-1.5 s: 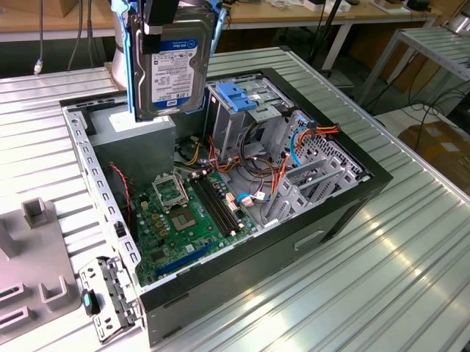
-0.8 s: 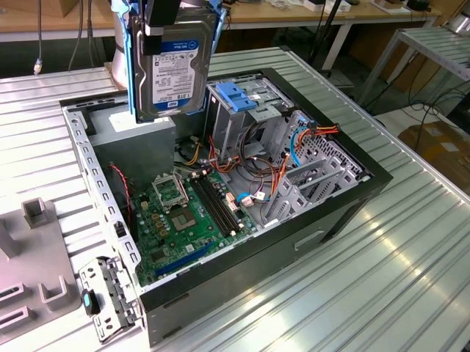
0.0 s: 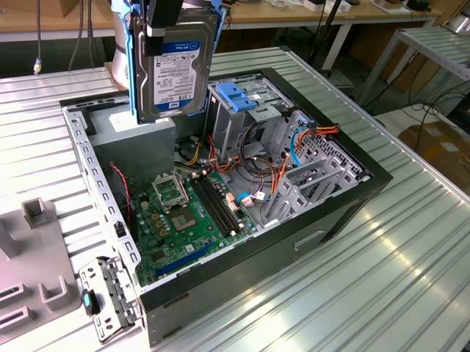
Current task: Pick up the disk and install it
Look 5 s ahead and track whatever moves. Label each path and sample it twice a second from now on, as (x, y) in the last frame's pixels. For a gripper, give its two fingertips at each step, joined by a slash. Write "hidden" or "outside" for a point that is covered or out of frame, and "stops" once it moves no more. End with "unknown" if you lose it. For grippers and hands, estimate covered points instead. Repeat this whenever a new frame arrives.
hard disk in blue caddy: (172, 65) (175, 64) (177, 64) (180, 64) (183, 64) (185, 63) (188, 63) (190, 63) stops
gripper: (147, 44)/(156, 56) (149, 44)/(157, 56) (153, 44)/(162, 56) (157, 44)/(165, 55) (160, 43)/(168, 55) (163, 43)/(171, 55) (165, 43)/(174, 54) (167, 43)/(175, 55) (168, 44)/(176, 56) stops

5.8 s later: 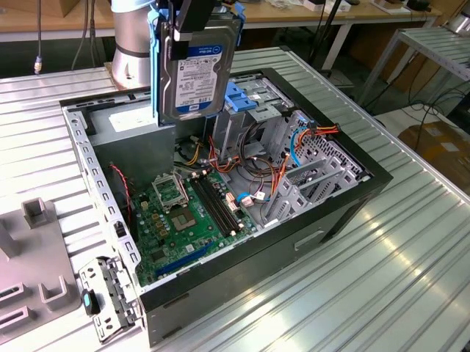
hard disk in blue caddy: (195, 68) (199, 71) (203, 74) (209, 78) (215, 82) (219, 85) (222, 87) (225, 89) (228, 93) (236, 99) (245, 105)
gripper: (172, 48)/(181, 60) (175, 50)/(184, 62) (179, 54)/(189, 66) (187, 59)/(197, 71) (194, 62)/(204, 75) (198, 65)/(208, 78) (200, 67)/(211, 80) (204, 68)/(215, 81) (207, 72)/(218, 85) (213, 79)/(225, 93) (225, 86)/(237, 100)

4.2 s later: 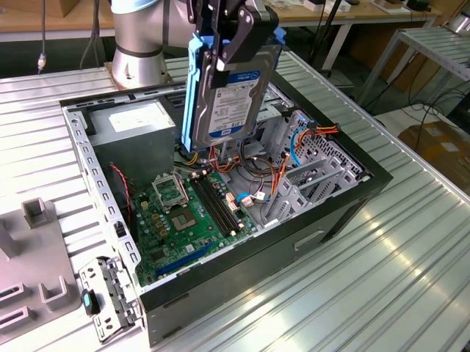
hard disk in blue caddy: (230, 95) (239, 101) (249, 108) (262, 107) (273, 105) (281, 107) (287, 111) (296, 117) (306, 122) (314, 124) (321, 123)
gripper: (210, 75)/(221, 89) (217, 82)/(228, 97) (230, 86)/(243, 100) (247, 85)/(259, 99) (260, 84)/(272, 97) (266, 85)/(279, 99) (275, 90)/(288, 104) (285, 96)/(299, 111) (295, 100)/(309, 115) (304, 100)/(318, 114) (312, 100)/(326, 114)

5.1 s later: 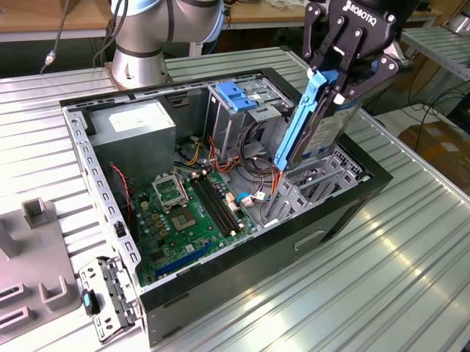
hard disk in blue caddy: (322, 122) (325, 124) (328, 126) (330, 127) (333, 129) (332, 133) (331, 136) (331, 139) stops
gripper: (314, 100)/(328, 113) (321, 99)/(335, 112) (322, 102)/(336, 115) (324, 106)/(338, 119) (326, 109)/(339, 122) (326, 113)/(340, 126) (326, 117)/(339, 130) (325, 119)/(338, 132) stops

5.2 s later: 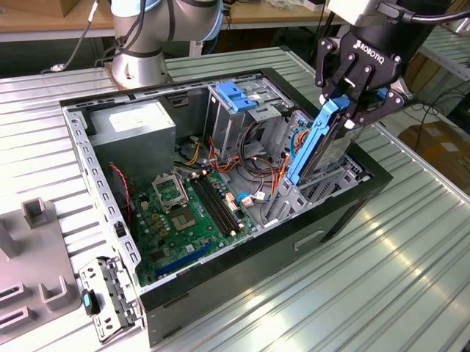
hard disk in blue caddy: (330, 142) (329, 142) (325, 149) (305, 184) (301, 191) stops
gripper: (324, 122)/(337, 134) (324, 122)/(337, 135) (324, 123)/(337, 135) (322, 121)/(339, 137) (321, 122)/(338, 139) (324, 135)/(330, 140) (330, 141)/(331, 141) (335, 144)/(335, 144) stops

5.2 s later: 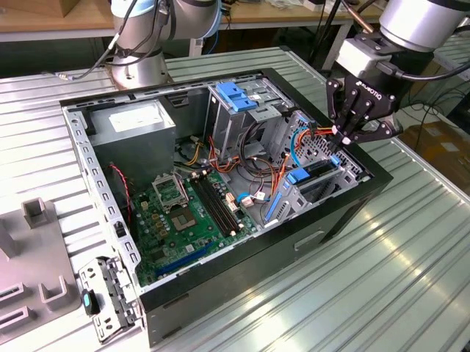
gripper: (336, 147)/(336, 147) (336, 147)/(336, 147) (341, 144)/(341, 144) (342, 136)/(343, 136) (341, 133)/(341, 133) (341, 133)/(341, 133) (342, 131)/(342, 132) (342, 128)/(343, 128) (341, 123)/(342, 123) (338, 121)/(345, 124) (336, 121)/(347, 126)

